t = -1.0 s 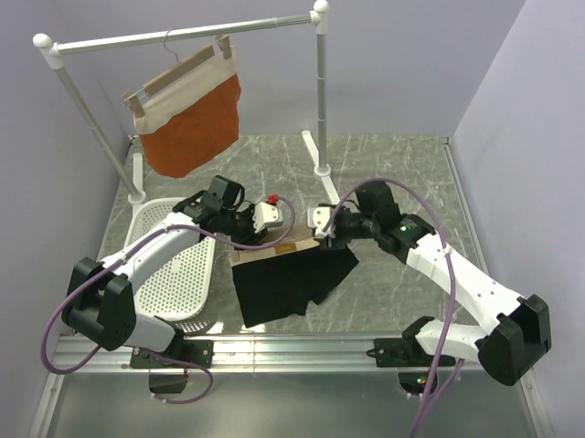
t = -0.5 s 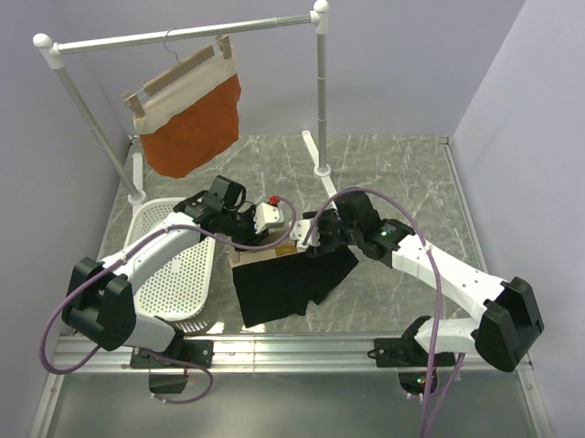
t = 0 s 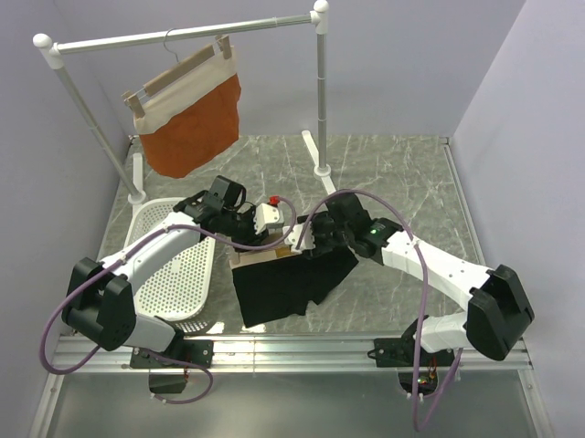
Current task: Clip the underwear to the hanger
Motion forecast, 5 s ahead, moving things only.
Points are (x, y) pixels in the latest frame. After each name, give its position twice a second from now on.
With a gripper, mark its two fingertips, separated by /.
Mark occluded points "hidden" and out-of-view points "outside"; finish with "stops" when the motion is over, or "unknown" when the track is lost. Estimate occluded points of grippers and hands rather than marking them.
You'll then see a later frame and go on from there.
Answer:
black underwear with beige waistband: (287, 276) (284, 278) (285, 276) (283, 259) (279, 240) (277, 237) (277, 237) (274, 246) (272, 250) (268, 246) (271, 228)
wooden clip hanger: (276, 241) (274, 243) (276, 236) (278, 219) (282, 205) (282, 201) (282, 201) (276, 209) (273, 215) (269, 211) (270, 189)
robot's left gripper: (261, 240)/(262, 248) (261, 240)/(262, 248) (260, 227)/(266, 243) (240, 192)/(251, 203) (230, 192)/(240, 203) (226, 188)/(235, 194) (224, 188)/(225, 189) (225, 161)/(233, 175) (247, 194)/(253, 211) (252, 216)/(253, 222) (253, 203)/(254, 204)
robot's right gripper: (306, 242)/(303, 224) (303, 237)/(301, 228) (306, 233)/(304, 224) (310, 222)/(310, 212) (313, 209)/(315, 199) (314, 204)/(316, 194) (315, 204)/(318, 194) (310, 207)/(312, 197) (305, 210)/(305, 200) (301, 204)/(301, 195) (302, 202)/(304, 172)

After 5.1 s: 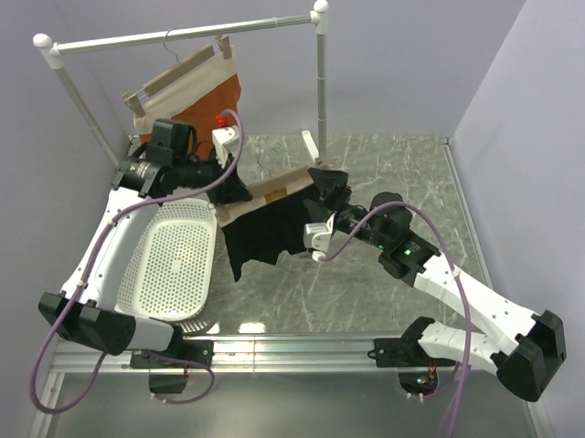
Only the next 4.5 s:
black underwear with beige waistband: (271, 224) (239, 161) (255, 110) (251, 87) (255, 88) (251, 93) (246, 109) (245, 118) stops
wooden clip hanger: (271, 184) (236, 134) (235, 81) (236, 61) (239, 58) (233, 62) (231, 67) stops
robot's left gripper: (250, 194)/(251, 195) (222, 149)/(224, 149) (229, 101)/(231, 101) (232, 81)/(233, 81) (238, 79)/(240, 79) (230, 79)/(245, 79) (201, 61)/(237, 66) (184, 100)/(221, 111) (197, 193)/(227, 202) unknown
robot's right gripper: (305, 199)/(309, 170) (322, 192)/(336, 160) (328, 193)/(347, 161) (329, 194)/(349, 162) (331, 198)/(349, 167) (332, 199)/(351, 167) (336, 201)/(356, 169) (353, 185)/(383, 157) (373, 198)/(405, 189) unknown

